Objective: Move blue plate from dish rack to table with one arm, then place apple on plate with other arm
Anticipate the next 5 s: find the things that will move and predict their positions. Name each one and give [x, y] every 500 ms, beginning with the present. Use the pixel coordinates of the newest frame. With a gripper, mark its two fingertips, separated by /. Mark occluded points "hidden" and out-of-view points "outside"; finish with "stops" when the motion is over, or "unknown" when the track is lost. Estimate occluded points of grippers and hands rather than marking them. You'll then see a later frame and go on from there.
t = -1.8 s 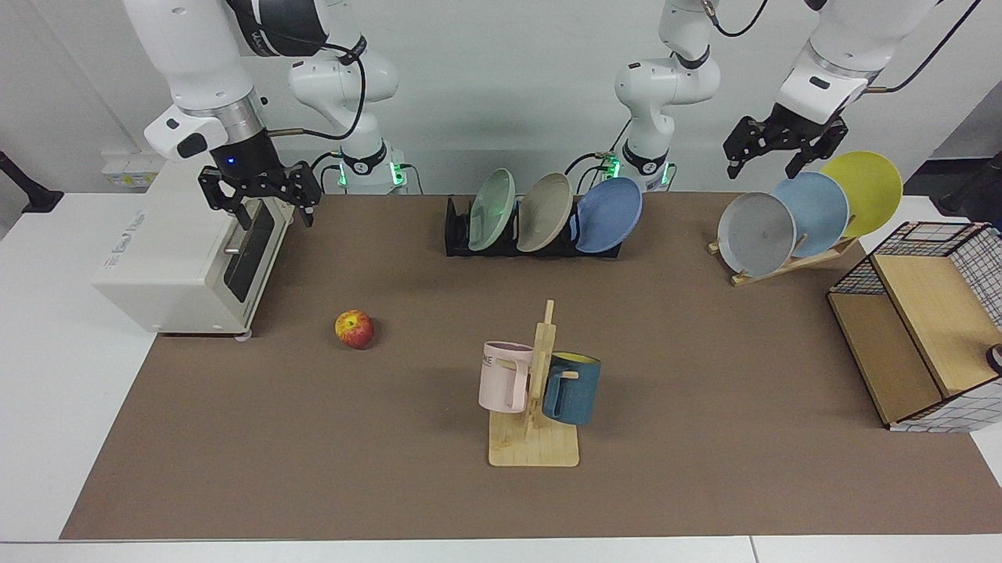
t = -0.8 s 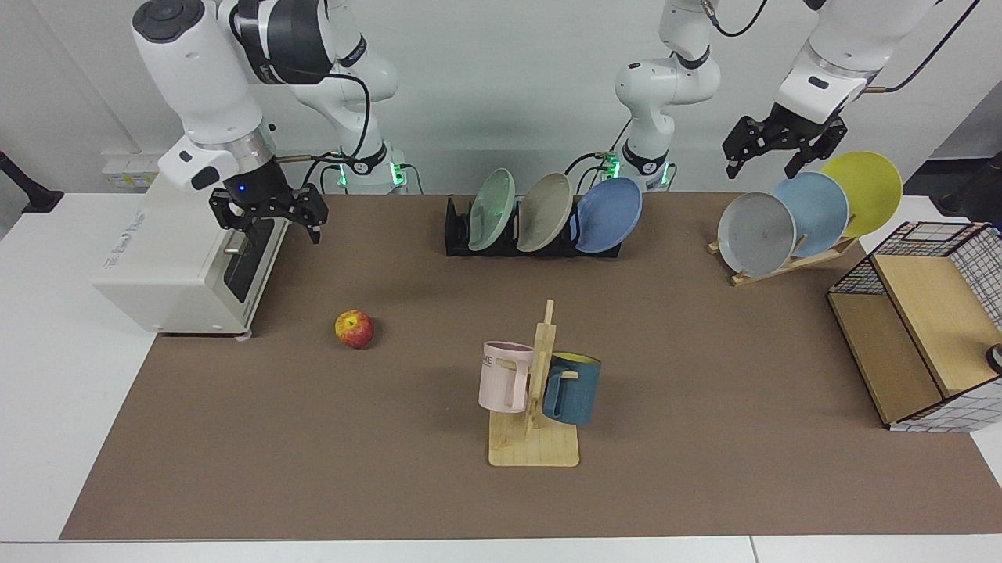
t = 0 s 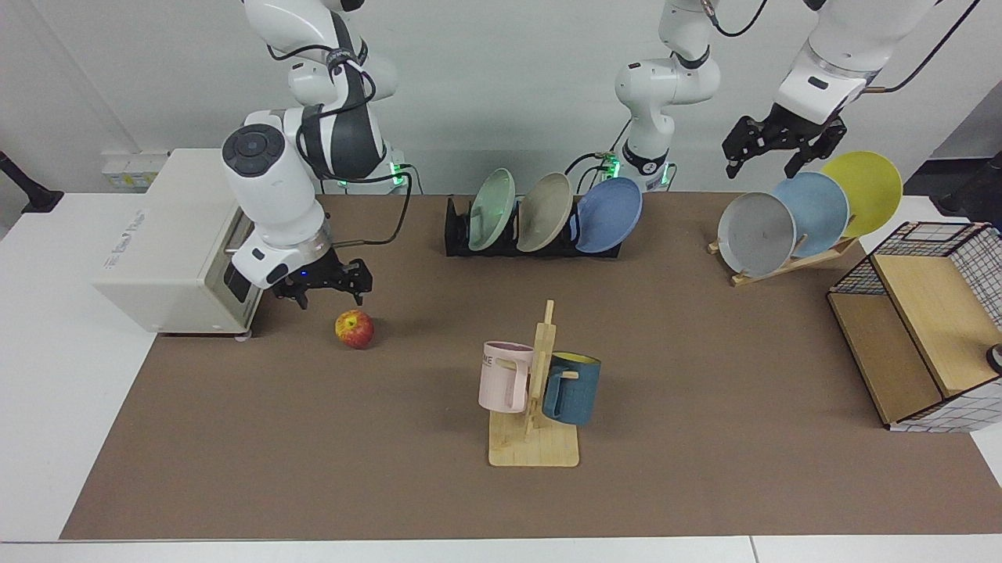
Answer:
red apple: [354, 328] [354, 328] [354, 329] [353, 329] [339, 311] [318, 275] [308, 260] [311, 260] stops
blue plate: [606, 214] [606, 214] [606, 214] [606, 214] [606, 214] [606, 214] [606, 214] [617, 209] [644, 215] [640, 248] [617, 286]
robot's left gripper: [731, 175]/[786, 174] [731, 175]/[786, 174] [728, 173]/[782, 172] [686, 178]/[736, 178] [630, 189]/[670, 193] [621, 198]/[658, 201] [627, 201]/[639, 203] [651, 194]/[655, 194] [679, 193]/[683, 193] [680, 235]/[684, 236] [653, 269]/[657, 270]
robot's right gripper: [324, 319]/[372, 315] [336, 334]/[380, 330] [341, 333]/[375, 330] [334, 331]/[370, 328] [319, 318]/[358, 315] [301, 276]/[344, 274] [290, 262]/[334, 260] [295, 262]/[339, 259] stops

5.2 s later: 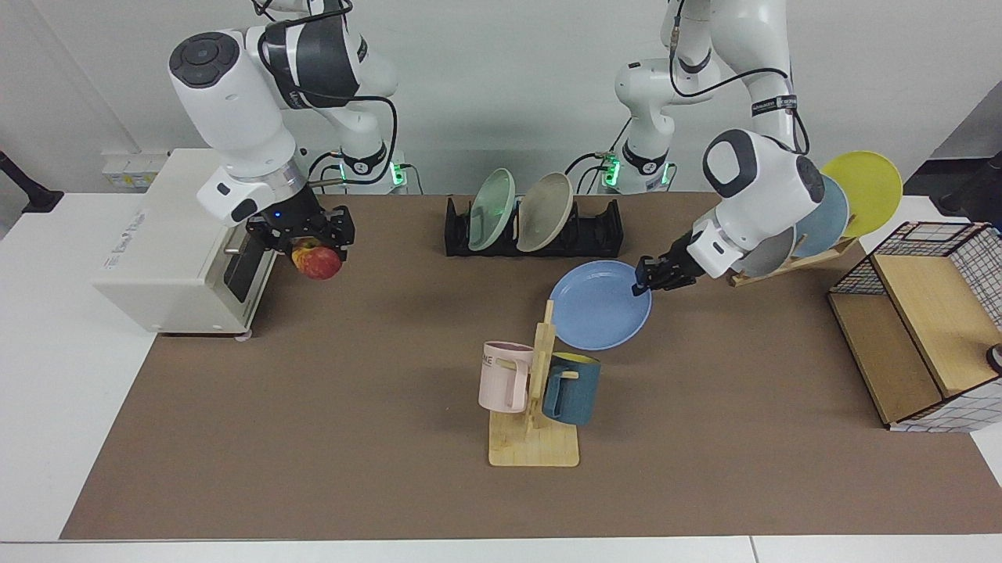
red apple: [316, 260] [321, 260] [331, 258] [351, 259] [383, 258] [472, 275] [531, 295] [556, 305] stops
blue plate: [600, 305] [566, 305] [557, 309] [561, 315] stops
robot's left gripper: [637, 291]/[640, 292] [599, 300]/[603, 301] [591, 304]/[594, 305] [588, 303]/[620, 313] [631, 265]/[679, 276] [676, 207]/[731, 215] [694, 207]/[750, 213] [694, 203]/[749, 209] [697, 203]/[752, 209] [704, 204]/[759, 209] [712, 204]/[768, 208]
robot's right gripper: [300, 262]/[343, 259] [303, 262]/[346, 259] [322, 260]/[364, 258] [336, 261]/[377, 259] [377, 260]/[418, 260] [459, 272]/[497, 274] [519, 298]/[554, 301] [540, 305]/[573, 308] [538, 308]/[579, 313] [490, 300]/[539, 299] [374, 316]/[428, 309]

